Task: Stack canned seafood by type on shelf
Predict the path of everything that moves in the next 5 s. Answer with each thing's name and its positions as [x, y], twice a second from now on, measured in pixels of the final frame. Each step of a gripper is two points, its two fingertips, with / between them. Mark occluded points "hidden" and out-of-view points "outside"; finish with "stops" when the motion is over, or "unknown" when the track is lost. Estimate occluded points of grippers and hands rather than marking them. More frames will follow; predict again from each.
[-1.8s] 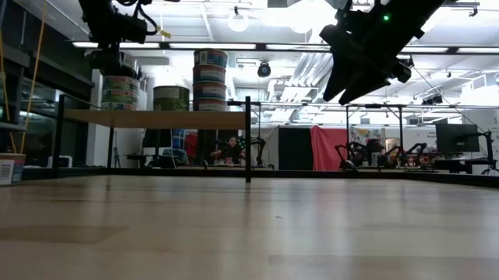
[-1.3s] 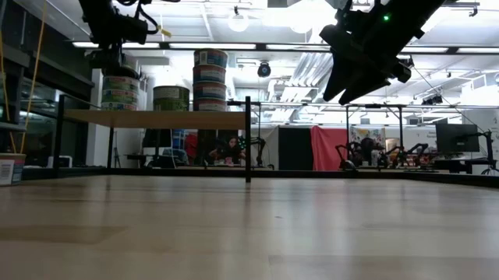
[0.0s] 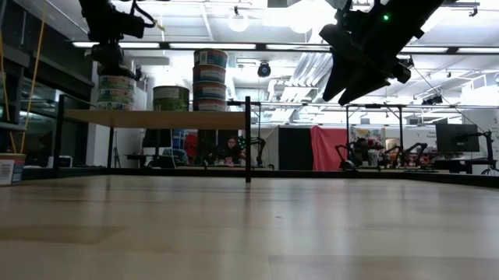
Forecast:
pink and blue can: [0, 170] [0, 170] [0, 170] [0, 170] [0, 170] [0, 170] [0, 170] [0, 170] [0, 170] [0, 170] [35, 172]
robot's left gripper: [115, 59]/[116, 72] [118, 55]/[119, 67] [121, 58]/[123, 69] [122, 61]/[125, 71] [126, 51]/[131, 60] [155, 32]/[165, 21] [129, 0]/outside outside [3, 120]/[42, 119] outside/[35, 146] [53, 148]/[93, 145]
robot's right gripper: [324, 100]/[338, 104] [323, 100]/[337, 104] [322, 102]/[337, 106] [323, 102]/[337, 106] [323, 103]/[337, 107] [320, 103]/[334, 110] [326, 107]/[338, 115] stops

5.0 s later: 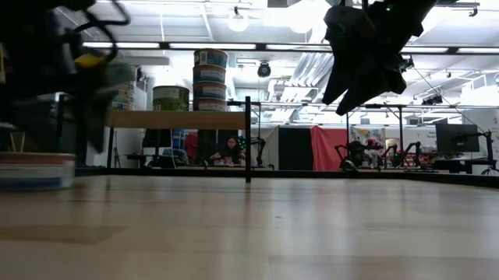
pink and blue can: [35, 172] [185, 175] [215, 176] [214, 176] [211, 176] [201, 169] [191, 161] [186, 157] [189, 157] [195, 158] [219, 159]
robot's left gripper: [53, 148]/[93, 145] [248, 125]/[277, 81] [166, 81]/[167, 79] [164, 120]/[164, 120] [177, 133]/[177, 133] [184, 149]/[184, 149] [161, 172]/[161, 172] [145, 126]/[145, 126] outside outside outside
robot's right gripper: [324, 105]/[336, 115] [331, 99]/[340, 112] [313, 63]/[315, 81] [271, 176]/[272, 176] [252, 170]/[252, 170] [248, 170]/[248, 170] [216, 107]/[216, 107] [209, 29]/[209, 30] [212, 73]/[192, 84] [215, 121]/[185, 114] [227, 151]/[194, 142]

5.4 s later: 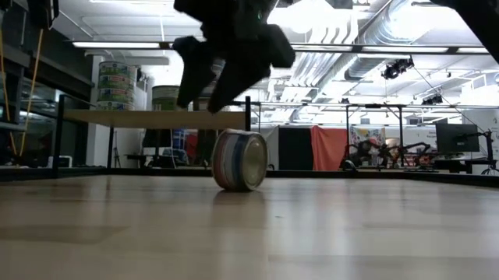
pink and blue can: [239, 160] [247, 160] [244, 160] [233, 160] [232, 174] [232, 174] [232, 174] [236, 174] [237, 169] [230, 159] [230, 159]
robot's left gripper: outside outside outside outside outside [188, 78]/[188, 78] [208, 143]/[208, 143] [213, 149]/[213, 149] [213, 161]/[213, 161] [182, 183]/[182, 183] [137, 146]/[137, 146]
robot's right gripper: [211, 112]/[183, 108] [263, 116]/[242, 115] [263, 127]/[237, 124] [266, 146]/[237, 144] [261, 133]/[241, 134] [323, 136]/[323, 136] [285, 158]/[285, 158] [274, 167]/[274, 167] [267, 158]/[267, 158] [238, 94]/[238, 94] [225, 74]/[242, 89]

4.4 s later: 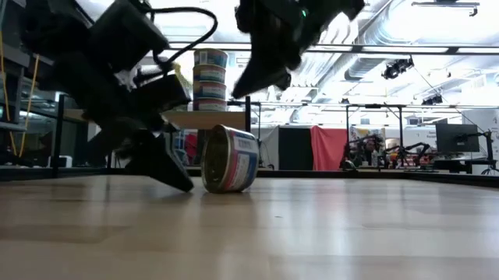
pink and blue can: [230, 159] [230, 159] [229, 159] [229, 159] [271, 159] [324, 159] [321, 159] [291, 158] [267, 158] [254, 158] [241, 158]
robot's left gripper: [188, 181]/[188, 181] [141, 162]/[141, 162] [138, 105]/[138, 105] [138, 97]/[138, 97] [135, 100]/[135, 100] [129, 107]/[129, 107] [126, 111]/[126, 111] [139, 96]/[139, 96] outside outside outside
robot's right gripper: [234, 101]/[234, 101] [222, 66]/[231, 77] [224, 105]/[255, 115] [215, 127]/[250, 132] [217, 155]/[253, 159] [272, 99]/[277, 103] [346, 58]/[336, 81] [316, 122]/[305, 130] [284, 143]/[279, 148] [271, 131]/[270, 134] [257, 70]/[233, 82]

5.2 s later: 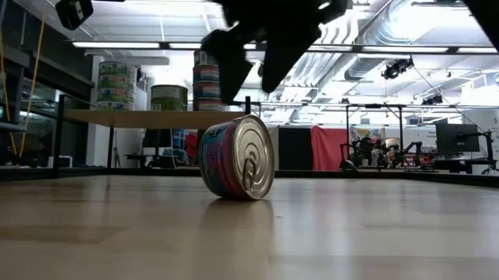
pink and blue can: [236, 158] [253, 136] [271, 113] [279, 90] [253, 62] [227, 34] [220, 32] [217, 37] [215, 41] stops
robot's left gripper: outside outside outside outside [116, 5]/[116, 5] stops
robot's right gripper: [267, 90]/[230, 102] [269, 146]/[227, 148] [255, 119]/[237, 122] [296, 84]/[289, 94] [299, 61]/[307, 77] [235, 21]/[239, 34] [216, 32]/[221, 46] [215, 30]/[224, 51] [220, 27]/[230, 48] [217, 25]/[227, 46] [216, 24]/[227, 45]

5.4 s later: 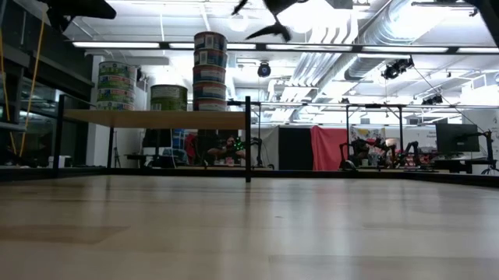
green and white can: hidden hidden hidden hidden hidden hidden [282, 184] [195, 180] [178, 179] stops
robot's left gripper: [114, 5]/[114, 5] [117, 4]/[117, 4] [118, 4]/[118, 4] [121, 8]/[121, 8] [120, 8]/[120, 8] outside [131, 2]/[131, 2] outside [151, 94]/[151, 94] [163, 141]/[163, 141] [155, 141]/[155, 141]
robot's right gripper: [230, 19]/[243, 40] [309, 30]/[326, 42] outside outside outside outside [340, 174]/[340, 174] [169, 89]/[169, 89] [280, 124]/[280, 124] [228, 172]/[228, 172] [223, 177]/[223, 177]

